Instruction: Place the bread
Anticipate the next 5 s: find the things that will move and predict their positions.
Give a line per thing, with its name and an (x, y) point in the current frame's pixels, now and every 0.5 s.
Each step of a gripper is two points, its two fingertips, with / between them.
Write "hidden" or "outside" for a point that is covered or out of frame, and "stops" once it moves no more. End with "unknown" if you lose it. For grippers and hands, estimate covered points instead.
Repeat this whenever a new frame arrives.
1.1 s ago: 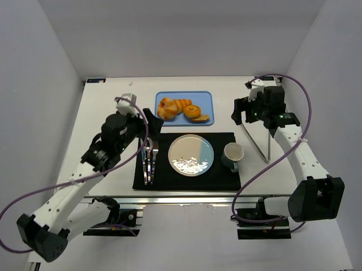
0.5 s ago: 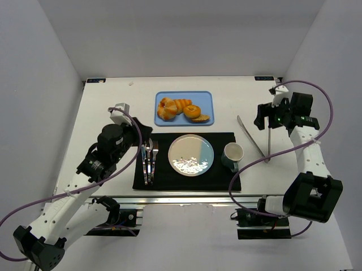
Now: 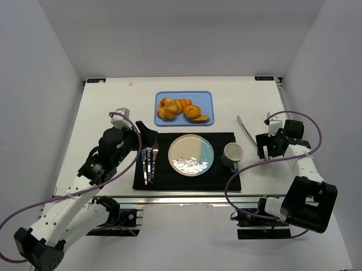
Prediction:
metal tongs: (260, 138) (259, 136) (259, 134) (251, 124) (223, 107) (206, 113) (206, 116) (209, 119) (210, 126) (209, 154) (209, 152)
golden bagel: (192, 111) (192, 111) (192, 111) (192, 111) (192, 111) (192, 111) (192, 111) (195, 112) (190, 116) (187, 150) (186, 154)
robot's left gripper: (142, 133)/(156, 132) (144, 134)/(158, 133) (143, 135)/(158, 133) (143, 134)/(157, 133) (141, 135)/(156, 133) (137, 135)/(151, 133) (137, 137)/(151, 134) stops
robot's right gripper: (259, 153)/(275, 149) (257, 151)/(273, 149) (256, 143)/(268, 141) (259, 131)/(260, 131) (225, 114)/(231, 110) (210, 119)/(215, 114) (210, 123)/(215, 117) (215, 124)/(217, 120) (217, 129)/(219, 124) (216, 160)/(217, 154) (214, 162)/(216, 154)

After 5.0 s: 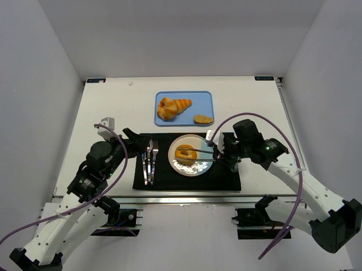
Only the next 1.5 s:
metal tongs: (207, 155) (234, 119) (254, 136) (261, 142)
robot's right gripper: (214, 162)/(216, 154) (244, 121)/(247, 120) (259, 149)/(268, 149) (262, 138)/(279, 136)

